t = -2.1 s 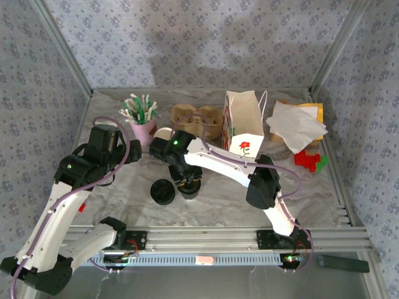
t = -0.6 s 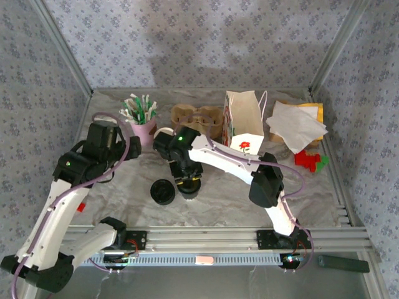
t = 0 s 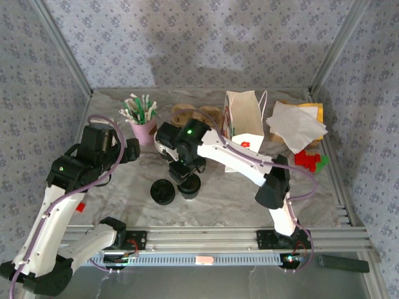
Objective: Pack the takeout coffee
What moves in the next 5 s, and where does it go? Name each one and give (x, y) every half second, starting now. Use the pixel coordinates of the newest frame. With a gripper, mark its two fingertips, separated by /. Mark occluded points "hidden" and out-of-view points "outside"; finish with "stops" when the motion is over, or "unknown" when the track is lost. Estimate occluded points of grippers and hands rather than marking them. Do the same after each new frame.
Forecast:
robot's left gripper: (104, 148)/(131, 144) (104, 147)/(132, 144) (106, 144)/(134, 141) (108, 143)/(135, 140) (108, 143)/(135, 140) (107, 142)/(135, 139) (114, 140)/(140, 137) (130, 138)/(150, 130) (168, 130)/(190, 128) (171, 135)/(194, 135) (165, 138)/(189, 138)
robot's right gripper: (181, 179)/(192, 170) (186, 172)/(194, 162) (189, 177)/(194, 167) (189, 182)/(193, 172) (189, 183)/(193, 174) (187, 179)/(192, 168) (189, 145)/(198, 135) (244, 120)/(265, 115) (270, 112)/(294, 115) (262, 100)/(274, 103) (268, 102)/(268, 103)

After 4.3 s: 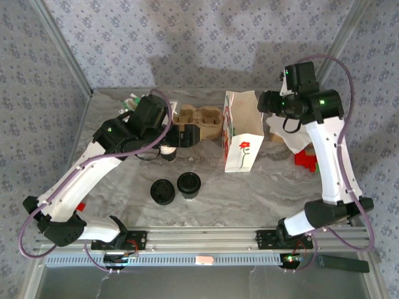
white paper bag with red flower: (243, 131) (245, 135) (247, 140) (251, 148) (253, 151) (253, 151) (254, 151) (239, 152) (218, 154) stops
green wrapped straw: hidden hidden (253, 146) (253, 151) (252, 154) (252, 154) (252, 154) (236, 155) (215, 156) stops
robot's left gripper: (173, 134)/(196, 134) (167, 138)/(190, 139) (167, 134)/(191, 135) (169, 127)/(194, 128) (193, 116)/(218, 121) (223, 113)/(246, 121) (238, 119)/(241, 120) (225, 123)/(225, 123) (214, 127)/(215, 127) (203, 125)/(214, 123) (162, 104)/(174, 102)
robot's right gripper: (264, 104)/(283, 108) (267, 101)/(267, 101) (271, 112)/(271, 113) (273, 123)/(273, 123) (273, 127)/(288, 131) (281, 129)/(298, 133) (282, 132)/(299, 136) (281, 131)/(300, 135) (278, 126)/(297, 131) (276, 125)/(294, 130) (275, 116)/(293, 120)

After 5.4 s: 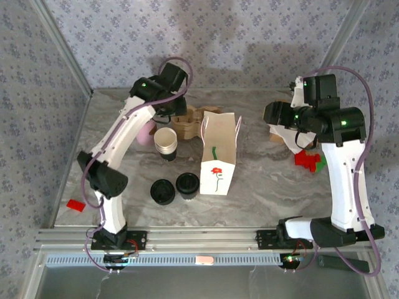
robot's left gripper: (169, 111)/(179, 109) (167, 113)/(176, 112) (169, 117)/(176, 116) (170, 118)/(175, 116) (169, 117)/(176, 115) (170, 116)/(176, 115) (169, 118)/(176, 116) (170, 116)/(174, 115) (172, 112)/(175, 111) (173, 112)/(176, 112) (178, 107)/(178, 107)
robot's right gripper: (268, 114)/(286, 118) (266, 118)/(284, 121) (265, 120)/(283, 123) stops

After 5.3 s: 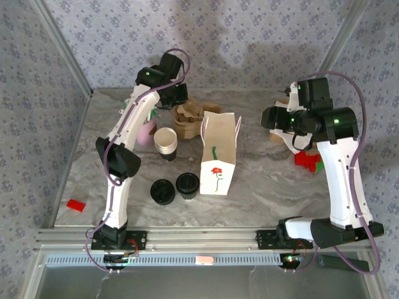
brown pulp cup carrier: (199, 111) (201, 97) (210, 85) (220, 87) (226, 89) (227, 90) (230, 90) (232, 90) (241, 91) (262, 94) (282, 112)
robot's left gripper: (180, 102)/(180, 102) (184, 86)/(184, 86) (193, 81)/(193, 81) (203, 82)/(203, 82) (206, 84)/(206, 84) (207, 85)/(207, 85) (206, 85)/(208, 85) (199, 84)/(209, 84) (177, 91)/(190, 91) (200, 117)/(216, 118) (210, 124)/(213, 125)
robot's right gripper: (266, 120)/(285, 124) (270, 105)/(290, 110) (255, 84)/(272, 88) (231, 85)/(245, 88) (226, 88)/(240, 91) (223, 89)/(233, 91) (225, 89)/(232, 91) (227, 88)/(233, 90) (245, 80)/(251, 82) (271, 81)/(277, 84) (282, 94)/(289, 96)

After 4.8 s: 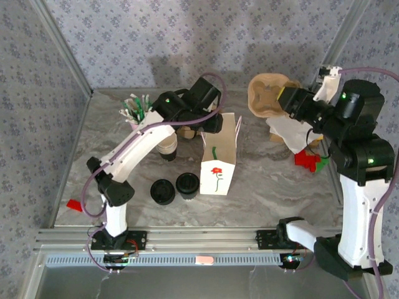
white paper bag with red flower: (218, 154) (232, 157) (238, 155) (231, 150) (225, 148) stops
brown pulp cup carrier: (274, 95) (294, 138) (330, 188) (348, 207) (354, 214) (353, 215) (352, 214) (350, 210) (352, 214) stops
green wrapped straw: (215, 156) hidden (238, 162) hidden hidden hidden hidden hidden hidden hidden hidden
robot's left gripper: (205, 123)/(216, 125) (229, 125)/(230, 125) (246, 128)/(247, 128) (227, 117)/(231, 117) (211, 108)/(231, 109) (185, 101)/(210, 104) (155, 110)/(178, 109) (162, 111)/(175, 108) (171, 109)/(180, 107) (169, 112)/(178, 109) (170, 115)/(178, 113)
robot's right gripper: (282, 90)/(288, 92) (285, 96)/(293, 98) (292, 102)/(302, 105) (293, 121)/(310, 130) (301, 150)/(322, 164) (311, 157)/(327, 178) (287, 103)/(304, 117) (251, 94)/(269, 94) (228, 95)/(247, 89) (228, 100)/(249, 93) (229, 100)/(249, 94)

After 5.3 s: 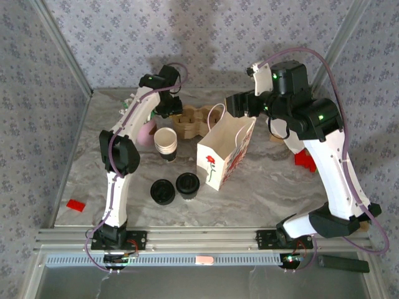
robot's left gripper: (171, 116)/(177, 115) (172, 115)/(176, 114) (173, 113)/(175, 113) (174, 111)/(174, 111) (175, 107)/(175, 107) (176, 109)/(176, 109) (177, 109)/(178, 108) (177, 109)/(180, 108) (179, 109)/(182, 108) (182, 104)/(185, 103) (180, 99)/(188, 94)
robot's right gripper: (229, 100)/(250, 94) (228, 101)/(248, 94) (226, 102)/(246, 95) (224, 103)/(245, 95) stops

